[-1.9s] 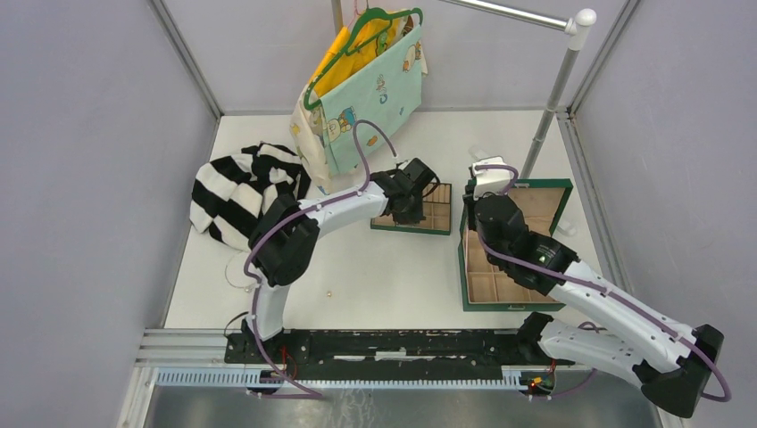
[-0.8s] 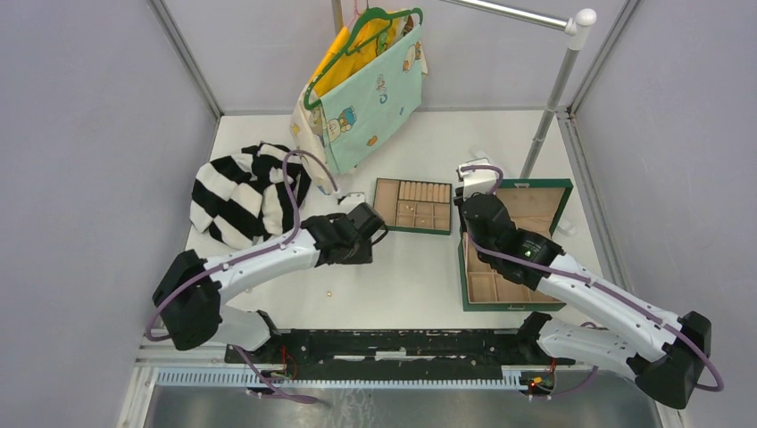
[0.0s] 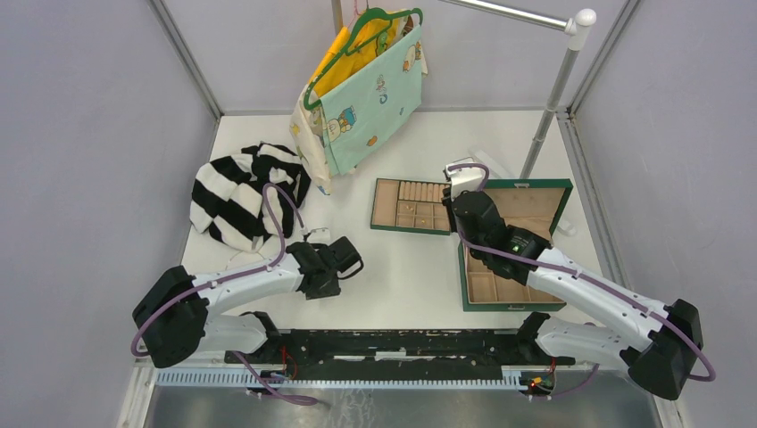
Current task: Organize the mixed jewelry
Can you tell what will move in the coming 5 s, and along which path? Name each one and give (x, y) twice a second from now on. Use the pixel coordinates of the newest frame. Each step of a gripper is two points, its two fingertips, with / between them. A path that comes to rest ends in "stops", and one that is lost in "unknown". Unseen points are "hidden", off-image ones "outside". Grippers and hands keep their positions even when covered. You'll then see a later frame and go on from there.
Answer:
robot's left gripper: (318, 293)/(329, 291) (324, 292)/(331, 291) (325, 290)/(330, 290) (321, 292)/(327, 291) (323, 290)/(328, 290) (324, 291)/(326, 290) (325, 291)/(326, 291) (328, 288)/(328, 288) (406, 215)/(406, 215) (429, 221)/(429, 221) (423, 220)/(433, 221)
robot's right gripper: (450, 202)/(457, 200) (448, 203)/(454, 201) (448, 203)/(454, 201) (447, 205)/(453, 203) (445, 205)/(451, 203) (445, 206)/(451, 204) (445, 206)/(450, 204) (447, 205)/(453, 203) (468, 197)/(475, 195) (477, 198)/(485, 197) (476, 201)/(484, 199)

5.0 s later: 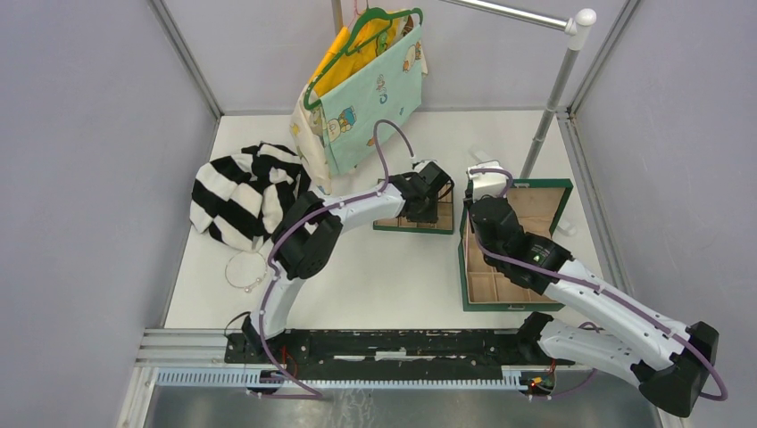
small gold earring: hidden (428, 222) (428, 222) (428, 222) (428, 222) (428, 222) (428, 222) (428, 222) (429, 218) (419, 236) (406, 246)
green tray with tan compartments: (414, 207) (414, 207) (414, 207) (414, 207) (414, 207) (414, 207) (414, 207) (414, 207) (413, 205) (404, 221) (391, 228)
thin silver bangle: (245, 271) (245, 271) (245, 271) (245, 271) (291, 262) (343, 265) stops
robot's left gripper: (423, 220)/(433, 221) (379, 218)/(390, 218) (260, 263)/(271, 254) (258, 267)/(270, 255) (299, 258)/(313, 251) (362, 271)/(378, 269) (352, 236)/(370, 233) (368, 201)/(383, 198) (377, 206)/(377, 206) (365, 224)/(365, 224) (349, 228)/(349, 228)
robot's right gripper: (476, 201)/(484, 200) (471, 206)/(479, 204) (451, 206)/(459, 203) (445, 210)/(453, 207) (446, 208)/(454, 205) (451, 211)/(460, 207) (446, 214)/(455, 210) (444, 221)/(453, 217) (466, 209)/(478, 206) (491, 224)/(507, 222) (464, 274)/(477, 272)

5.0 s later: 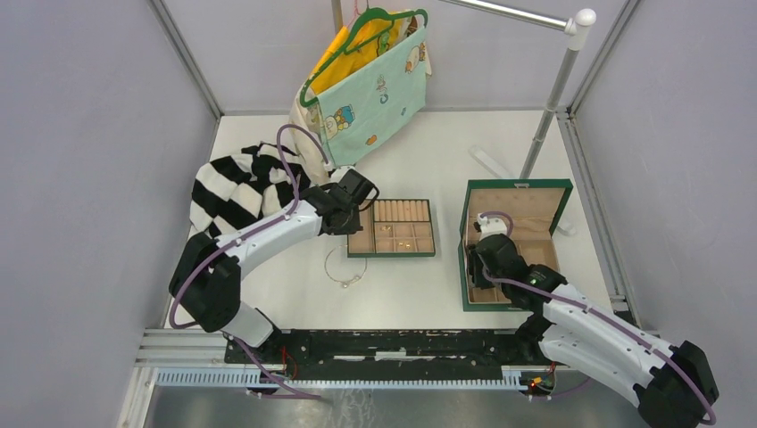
small gold earring: (406, 246) (403, 248) (400, 248) (388, 258) (380, 262) (374, 259) (396, 257) (446, 241) (472, 225) (471, 219) (467, 218)
green tray with tan compartments: (390, 228) (388, 231) (384, 230) (371, 238) (363, 244) (356, 244) (378, 239) (427, 223) (454, 208) (457, 201) (451, 202)
green hinged jewelry box: (515, 245) (512, 246) (508, 242) (472, 217) (448, 196) (446, 184) stops
robot's left gripper: (349, 228)/(349, 228) (346, 230)/(346, 230) (340, 228)/(340, 228) (328, 236)/(328, 236) (319, 244)/(319, 244) (311, 248)/(311, 248) (331, 238)/(331, 238) (388, 217)/(388, 217) (414, 212)/(414, 212) (414, 201)/(414, 201) (409, 201)/(409, 201)
robot's right gripper: (464, 274)/(477, 272) (456, 268)/(473, 265) (455, 286)/(457, 285) (431, 266)/(433, 266) (409, 243)/(409, 242) (391, 208)/(406, 208) (456, 188)/(484, 189) (513, 197)/(545, 200) (521, 202)/(554, 206) (521, 207)/(554, 211) (519, 210)/(552, 213)

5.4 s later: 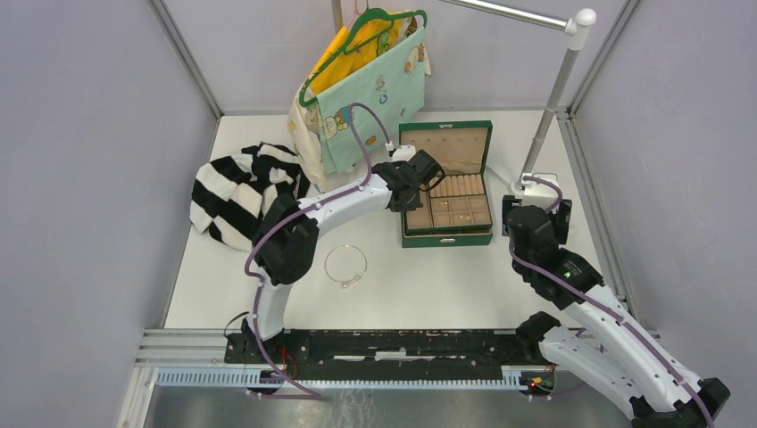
thin silver bangle: (345, 265) (345, 265) (345, 265) (345, 265) (345, 265) (345, 265) hidden (372, 272) stops
robot's left gripper: (406, 206)/(406, 206) (404, 208)/(404, 208) (402, 210)/(413, 209) (367, 240)/(384, 241) (322, 264)/(339, 263) (340, 276)/(353, 276) (348, 284)/(355, 284) (399, 274)/(413, 276) (334, 241)/(349, 237) (315, 244)/(330, 239) (313, 245)/(327, 240)
robot's right gripper: (518, 211)/(550, 214) (514, 212)/(547, 214) (511, 214)/(544, 215) (498, 217)/(529, 217) (476, 227)/(505, 224) (473, 231)/(500, 228) (472, 233)/(499, 230) (471, 235)/(498, 232) (425, 280)/(447, 268) (397, 282)/(414, 270) (392, 281)/(402, 274)

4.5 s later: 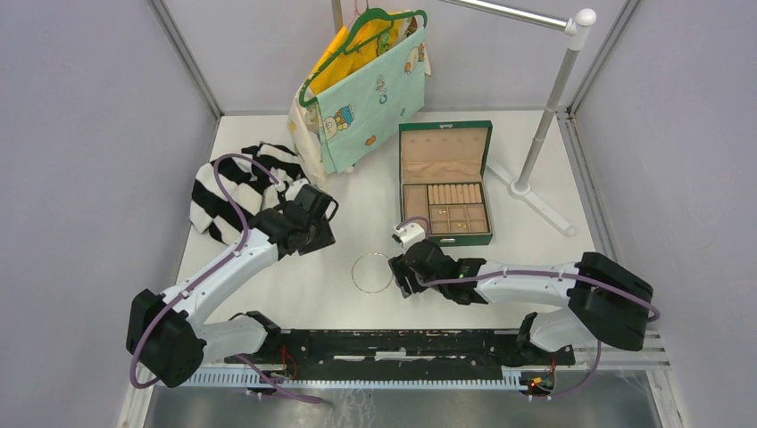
thin silver bangle: (373, 272) (373, 272) (373, 272) (391, 255) (433, 224) (448, 183) (450, 160) stops
robot's left gripper: (315, 244)/(330, 239) (313, 245)/(327, 240) (311, 247)/(326, 241) (309, 247)/(323, 241) (312, 246)/(325, 240) (321, 245)/(336, 239) (322, 245)/(338, 240) (322, 245)/(338, 240) (327, 246)/(342, 241) stops
robot's right gripper: (397, 282)/(414, 270) (392, 281)/(402, 274) (395, 277)/(395, 277) (409, 260)/(409, 260) (452, 226)/(452, 226) (470, 190)/(470, 190) (465, 168)/(465, 168) (466, 166)/(466, 166) (464, 169)/(471, 169) (465, 158)/(476, 158) (439, 105)/(454, 105)

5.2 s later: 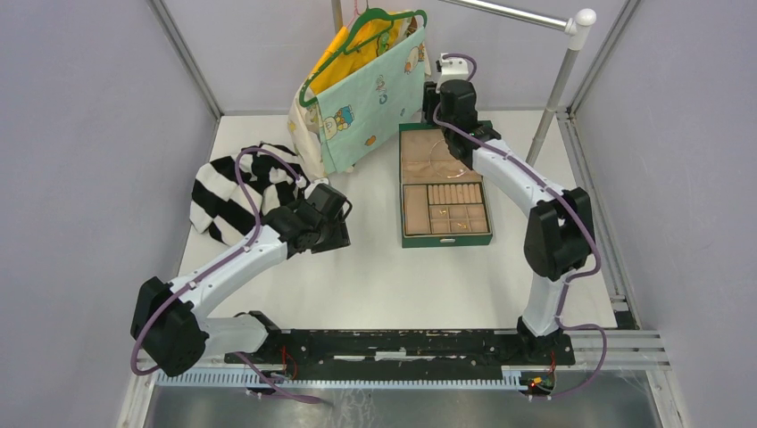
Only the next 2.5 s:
green hinged jewelry box: (446, 184) (446, 199) (446, 212) stops
robot's left gripper: (331, 244)/(347, 240) (329, 244)/(345, 241) (334, 244)/(351, 241) (337, 243)/(354, 240) (336, 238)/(354, 235) (322, 193)/(343, 190)
robot's right gripper: (427, 104)/(442, 103) (430, 136)/(445, 134) (452, 192)/(467, 189) (438, 214)/(452, 211) (440, 170)/(462, 165) (474, 181)/(511, 178)

